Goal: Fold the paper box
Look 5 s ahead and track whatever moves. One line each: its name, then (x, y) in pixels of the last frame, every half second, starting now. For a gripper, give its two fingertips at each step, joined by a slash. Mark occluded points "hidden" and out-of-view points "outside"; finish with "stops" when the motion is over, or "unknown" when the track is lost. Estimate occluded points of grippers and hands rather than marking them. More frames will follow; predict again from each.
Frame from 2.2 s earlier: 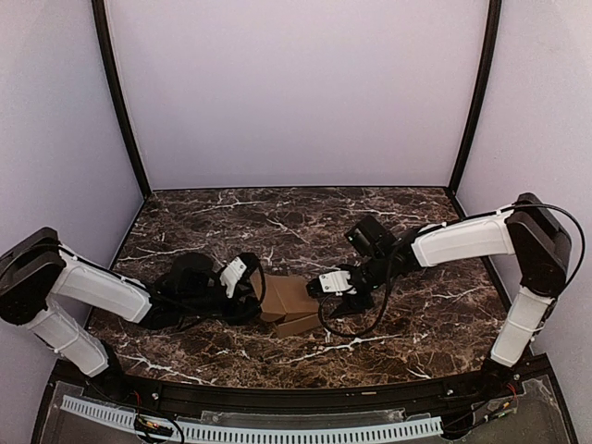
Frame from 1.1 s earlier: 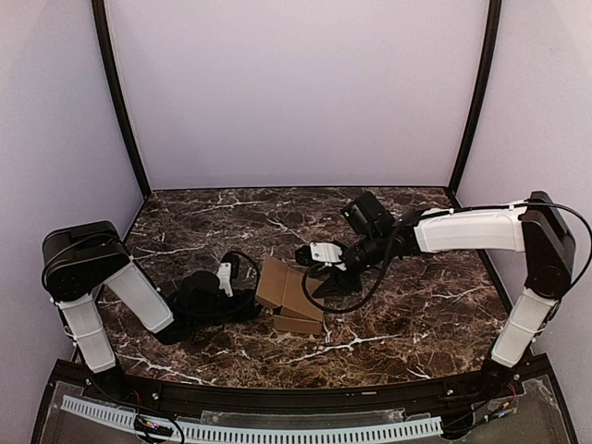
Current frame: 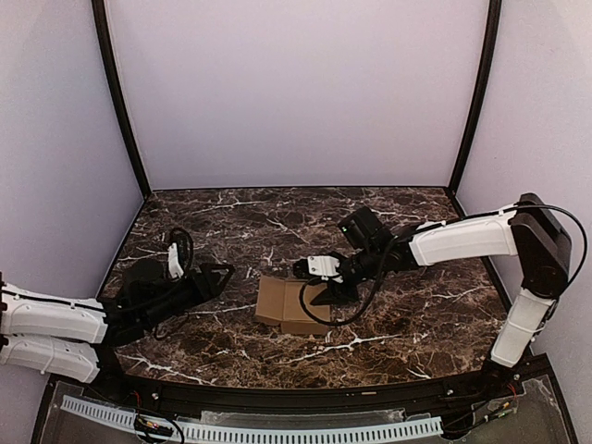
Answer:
brown cardboard box: (295, 306) (296, 306) (299, 307) (301, 305) (306, 296) (308, 288) (299, 290) (298, 290) (296, 291) (299, 289) (306, 286)
robot's left gripper: (220, 276)/(233, 268) (247, 293)/(261, 289) (265, 299)/(267, 298) (268, 295)/(269, 294) (265, 294)/(271, 291) (272, 280)/(282, 277) (255, 275)/(270, 273) (213, 286)/(231, 282) (236, 300)/(251, 293) (266, 294)/(274, 284) (246, 290)/(257, 279)
robot's right gripper: (313, 303)/(311, 284) (315, 303)/(312, 284) (318, 302)/(316, 282) (332, 301)/(331, 293) (331, 301)/(330, 294) (343, 298)/(342, 291) (345, 300)/(345, 292) (324, 271)/(323, 264) (322, 285)/(321, 278) (323, 284)/(323, 278) (337, 291)/(337, 285)

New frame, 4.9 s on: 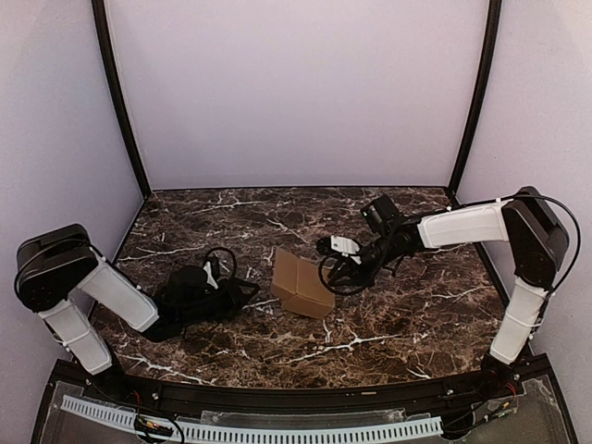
brown cardboard box: (303, 287) (314, 284) (321, 283) (333, 283) (344, 283) stops
robot's left gripper: (250, 297)/(259, 287) (268, 297)/(279, 291) (293, 289)/(303, 286) (301, 290)/(312, 288) (310, 291)/(321, 292) (322, 293)/(332, 296) (322, 294)/(333, 298) (319, 295)/(332, 299) (294, 290)/(309, 300) (303, 225)/(321, 238) (314, 247)/(323, 256)
robot's right gripper: (331, 284)/(331, 278) (340, 295)/(340, 289) (345, 293)/(346, 286) (363, 286)/(364, 278) (366, 275)/(367, 267) (352, 270)/(353, 262) stops

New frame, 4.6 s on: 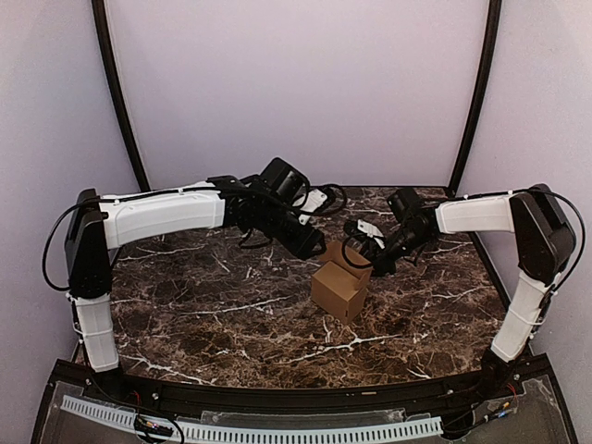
brown cardboard box: (341, 284) (341, 284) (345, 285) (348, 285) (353, 285) (357, 285) (366, 285) (370, 286) (372, 287) stops
robot's left gripper: (309, 238)/(324, 251) (316, 246)/(324, 255) (324, 250)/(326, 253) (328, 255)/(329, 255) (330, 255)/(331, 256) (333, 256)/(334, 257) (342, 258)/(343, 259) (348, 258)/(349, 258) (354, 262)/(355, 262) stops
robot's right gripper: (353, 274)/(353, 267) (353, 274)/(353, 266) (353, 274)/(353, 266) (355, 271)/(356, 264) (384, 245)/(387, 234) (394, 269)/(393, 252) (396, 276)/(394, 260) (397, 276)/(396, 262) (399, 281)/(398, 266) (401, 287)/(399, 271) (405, 287)/(402, 269)

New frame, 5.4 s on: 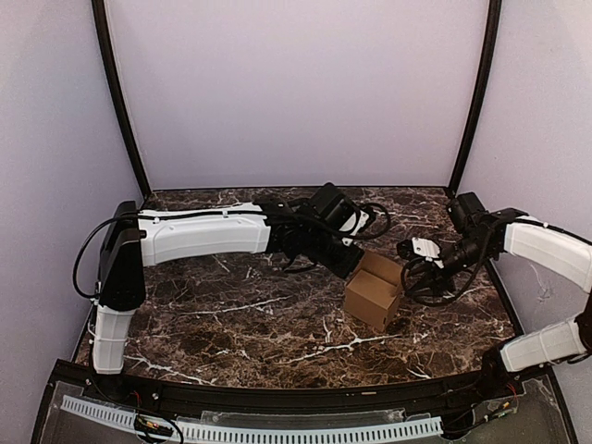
robot's right gripper: (406, 294)/(404, 275) (399, 291)/(398, 279) (397, 289)/(395, 278) (396, 289)/(394, 276) (397, 288)/(395, 280) (399, 284)/(398, 276) (409, 289)/(406, 274) (416, 299)/(415, 278) (405, 290)/(403, 274) (402, 290)/(400, 279) (407, 274)/(405, 258)

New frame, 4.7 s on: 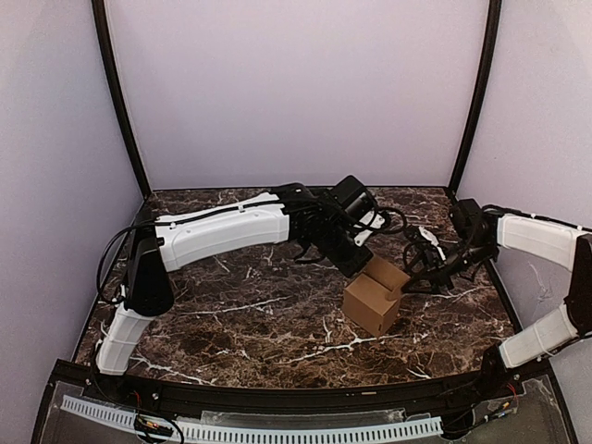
robot's left gripper: (360, 266)/(361, 267) (350, 261)/(360, 273) (355, 284)/(360, 289) (371, 285)/(373, 287) (368, 293)/(369, 294) (368, 292)/(368, 293) (370, 294)/(370, 295) (369, 294)/(370, 295) (367, 282)/(370, 286) (333, 247)/(347, 261) (333, 298)/(338, 303)
robot's right gripper: (404, 289)/(402, 277) (408, 255)/(406, 240) (398, 257)/(398, 249) (394, 263)/(395, 259) (394, 270)/(395, 268) (394, 270)/(395, 269) (392, 269)/(393, 268) (392, 267)/(393, 266) (402, 255)/(403, 252) (419, 271)/(417, 258) (404, 259)/(405, 254)

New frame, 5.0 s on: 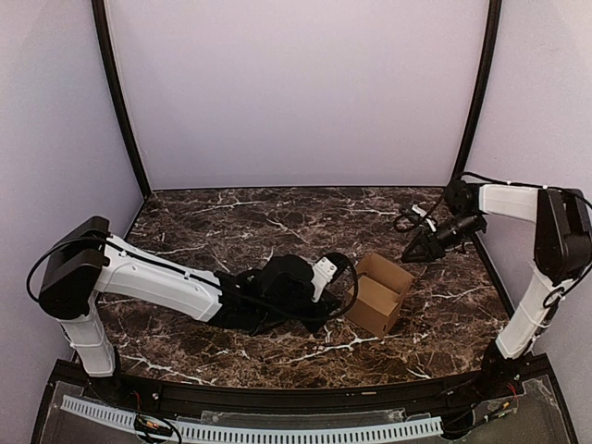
robot's left gripper: (334, 298)/(339, 303) (351, 297)/(355, 300) (356, 297)/(360, 300) (343, 269)/(357, 283) (355, 249)/(367, 265) (373, 258)/(378, 264) (373, 265)/(373, 266) (370, 266)/(370, 267) (364, 264)/(365, 265) (360, 258)/(361, 259) (358, 253)/(359, 254)
robot's right gripper: (402, 260)/(404, 256) (385, 277)/(385, 274) (385, 281)/(385, 278) (398, 269)/(399, 265) (407, 265)/(408, 259) (417, 273)/(417, 263) (411, 283)/(408, 266) (407, 295)/(402, 275) (413, 287)/(406, 266) (385, 303)/(377, 282) (373, 312)/(371, 295)

